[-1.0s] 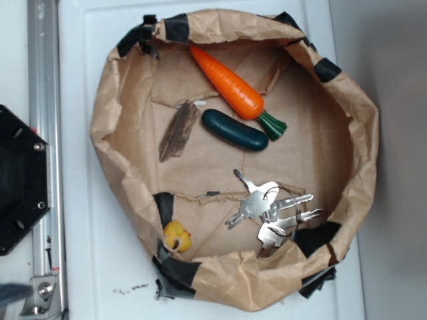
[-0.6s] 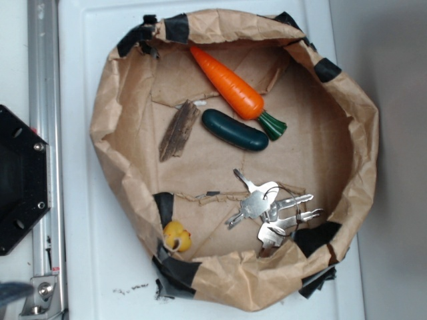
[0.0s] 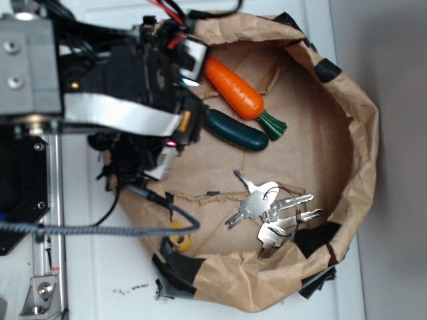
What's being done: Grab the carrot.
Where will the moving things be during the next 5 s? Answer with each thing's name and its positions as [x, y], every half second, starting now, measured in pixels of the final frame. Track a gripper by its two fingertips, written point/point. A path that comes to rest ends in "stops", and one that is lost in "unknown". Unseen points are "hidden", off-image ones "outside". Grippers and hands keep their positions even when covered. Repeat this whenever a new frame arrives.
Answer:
orange toy carrot: [238, 93] [239, 93] [245, 91] [253, 90] [247, 99] [247, 99] [247, 99] [247, 99] [247, 99] [248, 99] [242, 104]
dark green toy cucumber: [235, 130] [236, 129] [240, 123] [249, 119] [242, 134] [239, 137] [235, 142] [235, 141] [236, 137] [235, 138] [229, 142]
black robot gripper: [162, 168]/[197, 61] [211, 153]/[255, 73] [223, 133]/[263, 77] [237, 127]/[271, 75] [224, 148]/[260, 101] [223, 162]/[265, 105] [212, 176]/[267, 95] [220, 140]/[270, 61] [222, 130]/[264, 70] [222, 129]/[264, 69] [216, 132]/[260, 71]

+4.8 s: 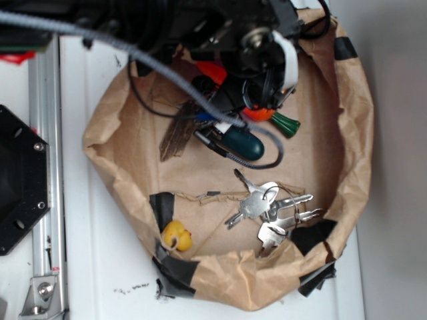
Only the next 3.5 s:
orange toy carrot: [249, 99] [231, 112] [222, 122] [219, 124] [219, 122] [222, 121] [226, 116] [241, 98]
dark green toy cucumber: [234, 138] [222, 147] [216, 156] [217, 156] [221, 152] [223, 165] stops
brown piece of wood: [179, 131] [176, 130] [167, 136] [163, 139] stops
black robot gripper: [223, 128]/[264, 67] [207, 139]/[254, 78] [192, 149]/[243, 85] [201, 133]/[249, 66] [204, 125]/[250, 60] [197, 140]/[235, 89] [207, 137]/[236, 96] [225, 122]/[250, 83]

